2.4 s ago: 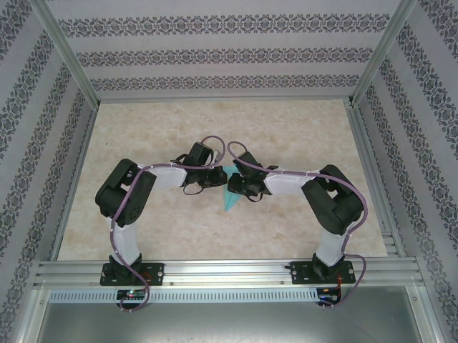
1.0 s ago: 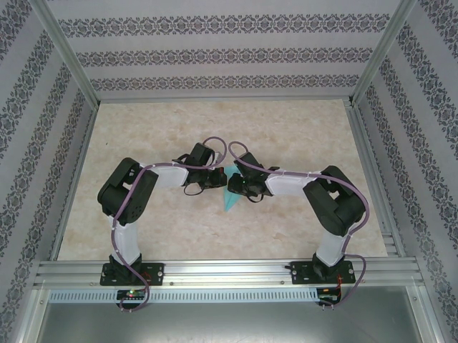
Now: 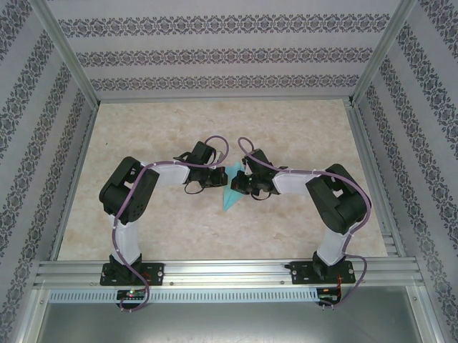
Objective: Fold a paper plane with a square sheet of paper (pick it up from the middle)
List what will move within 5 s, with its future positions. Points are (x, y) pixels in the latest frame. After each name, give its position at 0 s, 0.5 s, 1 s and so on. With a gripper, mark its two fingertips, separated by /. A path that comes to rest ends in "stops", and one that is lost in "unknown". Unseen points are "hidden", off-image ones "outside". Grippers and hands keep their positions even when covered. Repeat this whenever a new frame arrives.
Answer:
robot's right gripper: (232, 188)/(232, 188) (233, 188)/(233, 188) (232, 180)/(232, 180) (236, 179)/(236, 179) (238, 177)/(238, 177) (233, 170)/(233, 170) (241, 165)/(241, 165) (244, 156)/(244, 156) (236, 172)/(236, 172) (238, 184)/(238, 185) (233, 189)/(233, 189)

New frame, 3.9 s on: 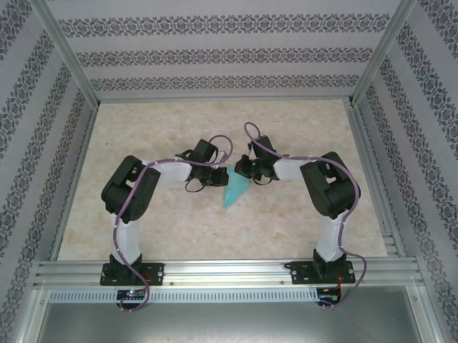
robot's left gripper: (226, 183)/(227, 183) (226, 186)/(226, 186) (226, 188)/(227, 188) (224, 186)/(227, 186) (224, 197)/(225, 197) (223, 200)/(224, 200) (221, 201)/(222, 201) (221, 202)/(222, 202) (220, 205)/(223, 204) (217, 207)/(219, 207) (216, 209)/(218, 208)
robot's right gripper: (235, 170)/(235, 170) (238, 180)/(238, 180) (233, 187)/(233, 187) stops

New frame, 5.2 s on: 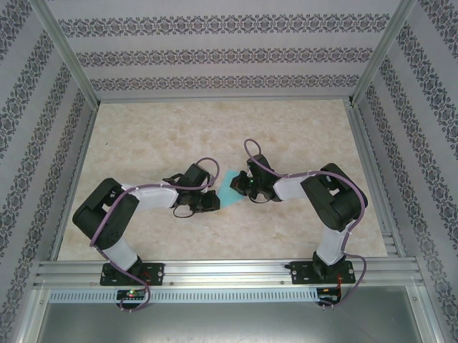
robot's right gripper: (231, 188)/(231, 188) (231, 188)/(231, 188) (231, 188)/(231, 188) (233, 188)/(233, 189) (221, 198)/(221, 198) (221, 199)/(221, 199) (234, 185)/(235, 185) (232, 179)/(232, 179) (229, 187)/(230, 187) (248, 171)/(248, 171) (231, 176)/(231, 176)

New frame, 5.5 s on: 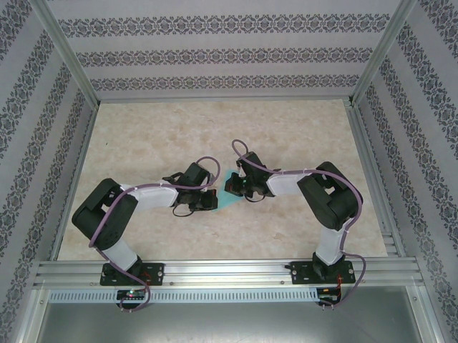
robot's left gripper: (216, 207)/(216, 207) (222, 200)/(223, 200) (224, 198)/(224, 198) (222, 200)/(222, 200) (217, 206)/(217, 206) (213, 210)/(213, 210) (203, 216)/(204, 216) (189, 184)/(206, 181) (179, 184)/(199, 176) (184, 183)/(203, 175) (186, 185)/(204, 176)
robot's right gripper: (226, 190)/(226, 190) (226, 190)/(226, 190) (225, 190)/(225, 190) (225, 190)/(225, 190) (225, 190)/(225, 191) (225, 191)/(225, 191) (225, 190)/(226, 190) (229, 168)/(240, 174) (231, 179)/(241, 186) (224, 180)/(233, 186) (225, 183)/(227, 185)

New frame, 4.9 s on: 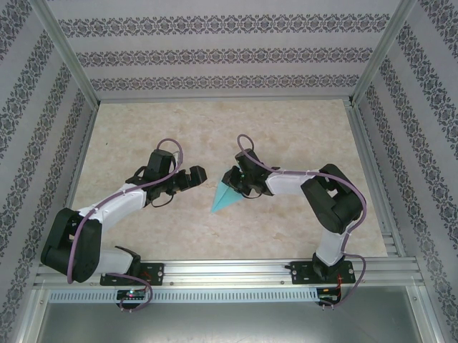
teal folded paper: (230, 189) (224, 176) (215, 161) (217, 161) (205, 156) (201, 163) (203, 175) (204, 181) (205, 181) (210, 183) (216, 184)
robot's left gripper: (186, 185)/(204, 176) (193, 184)/(208, 175) (211, 175)/(217, 169) (213, 170)/(214, 168) (204, 164)/(205, 164) (192, 168)/(193, 169) (204, 177)/(216, 180) (172, 174)/(192, 168) (158, 187)/(179, 175) (165, 185)/(184, 173) (177, 187)/(194, 176)
robot's right gripper: (224, 182)/(227, 185) (221, 174)/(221, 174) (213, 159)/(213, 159) (214, 158)/(215, 159) (236, 156)/(249, 164) (262, 171)/(279, 181) (269, 175)/(286, 186) (224, 179)/(233, 181) (195, 184)/(201, 185) (205, 193)/(211, 192) (217, 186)/(221, 186)

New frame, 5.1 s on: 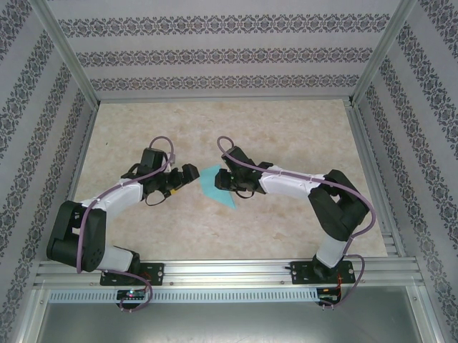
robot's left gripper: (181, 188)/(198, 176) (193, 192)/(209, 182) (200, 199)/(214, 191) (205, 198)/(215, 191) (210, 191)/(217, 187) (210, 189)/(215, 186) (212, 186)/(213, 185) (213, 185)/(213, 185) (212, 186)/(212, 186) (212, 186)/(212, 186) (202, 183)/(210, 177)
robot's right gripper: (217, 184)/(221, 184) (219, 187)/(223, 188) (221, 188)/(224, 190) (222, 187)/(224, 189) (221, 186)/(225, 189) (223, 188)/(227, 190) (224, 188)/(228, 189) (223, 191)/(235, 186) (216, 200)/(224, 192) (215, 196)/(219, 192) (217, 195)/(218, 194)

